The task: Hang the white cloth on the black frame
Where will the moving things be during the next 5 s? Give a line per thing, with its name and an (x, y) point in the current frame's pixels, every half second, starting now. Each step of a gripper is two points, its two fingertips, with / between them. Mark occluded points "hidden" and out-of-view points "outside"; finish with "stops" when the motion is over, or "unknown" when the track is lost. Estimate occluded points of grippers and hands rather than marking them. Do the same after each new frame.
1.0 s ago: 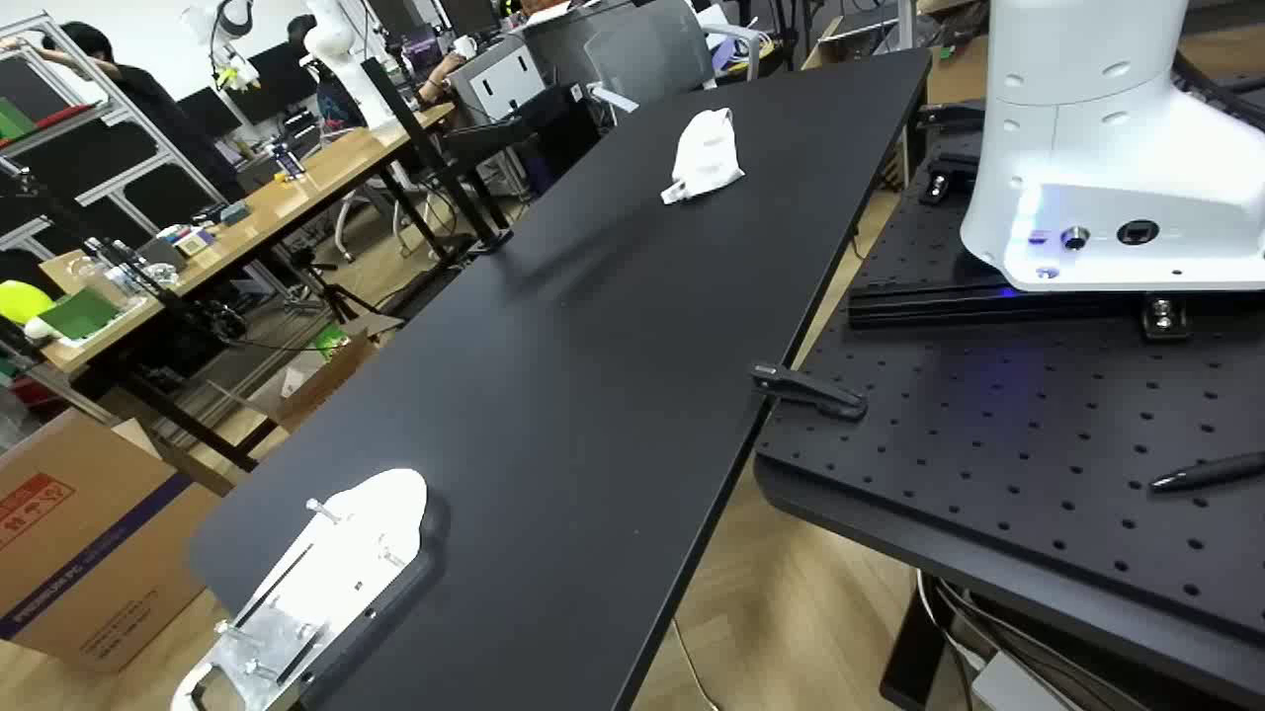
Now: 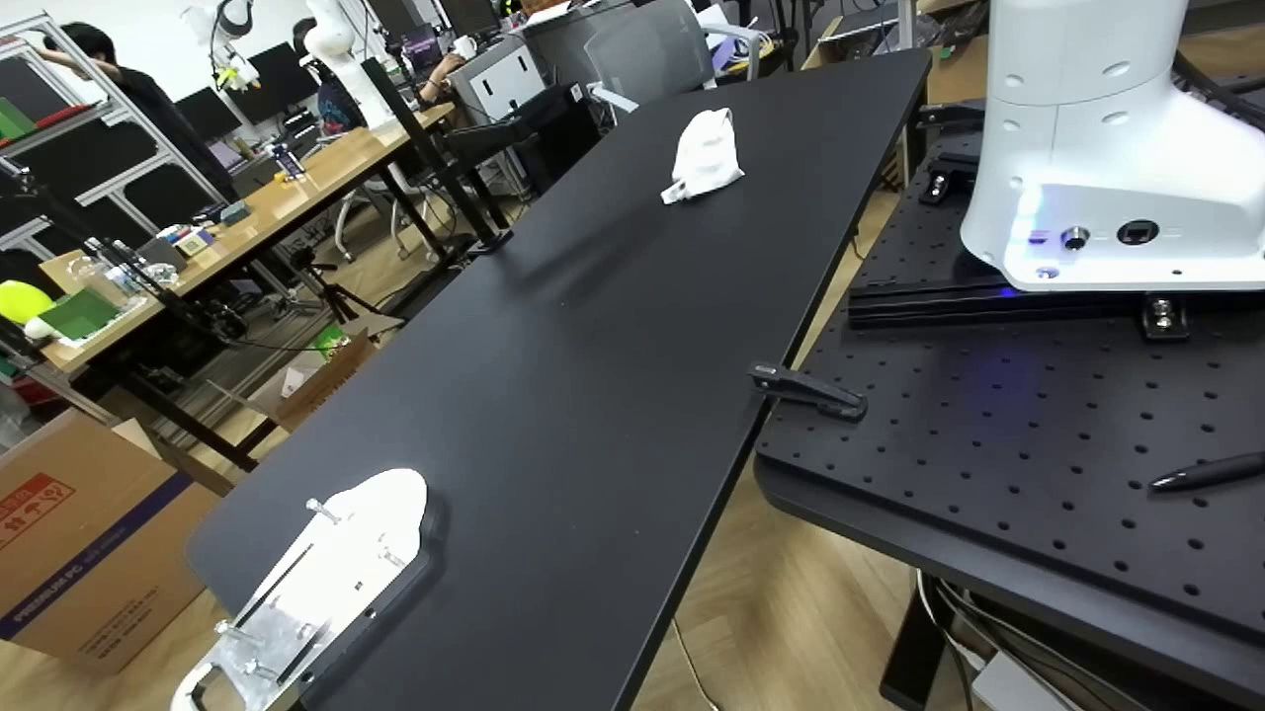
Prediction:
white cloth: (706, 156) (706, 156) (706, 156) (706, 156) (706, 156) (707, 157) (708, 161) (708, 162) (666, 129) (565, 97) (503, 93)
black two-finger robot gripper: outside outside (632, 65)/(684, 36) (637, 73)/(688, 44) (668, 107)/(716, 78) (682, 137)/(727, 104) (689, 145)/(723, 118) (693, 130)/(707, 120) (642, 80)/(654, 72) (533, 39)/(545, 31) (454, 45)/(466, 37)

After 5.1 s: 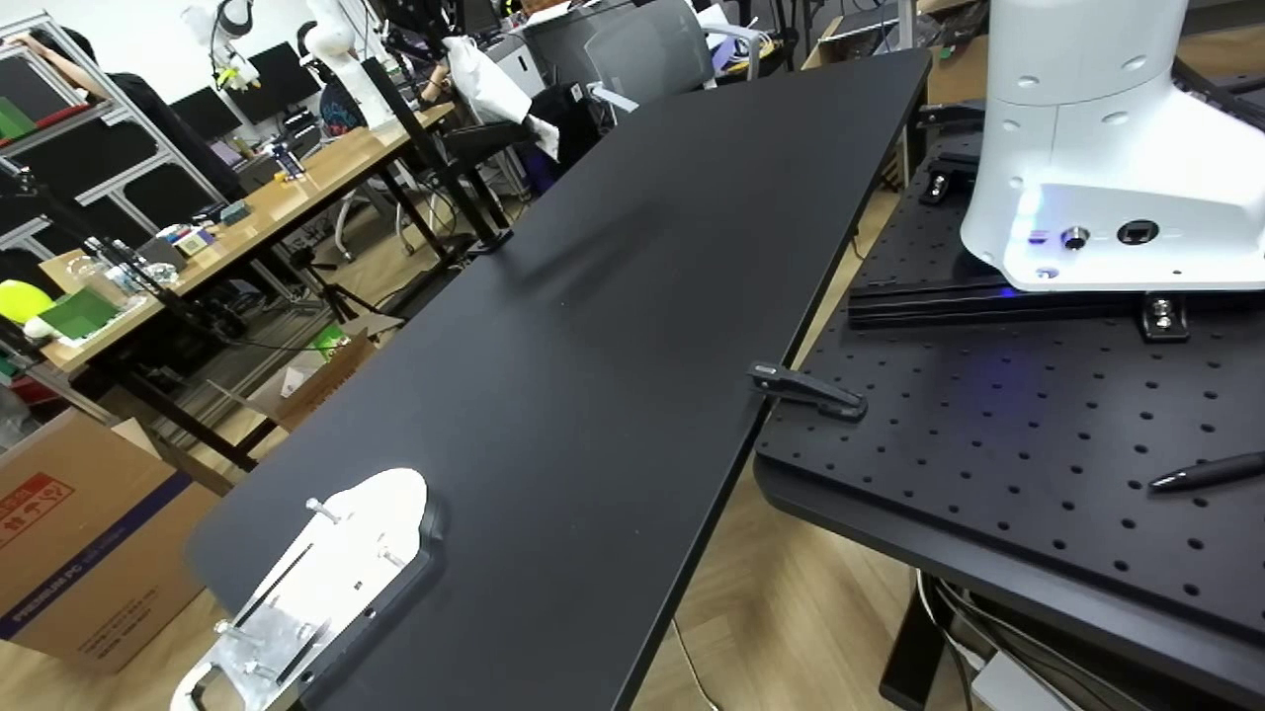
white cloth: (496, 93) (513, 117) (516, 123) (504, 114) (492, 102) (508, 113) (502, 121) (487, 127) stops
black two-finger robot gripper: (445, 47)/(457, 40) (467, 71)/(479, 64) (478, 84)/(490, 76) (452, 77)/(464, 69) (438, 65)/(450, 57) (474, 77)/(486, 69) (471, 89)/(483, 81) (447, 97)/(459, 89) (440, 101)/(458, 89) (444, 116)/(477, 94) (436, 116)/(488, 87)

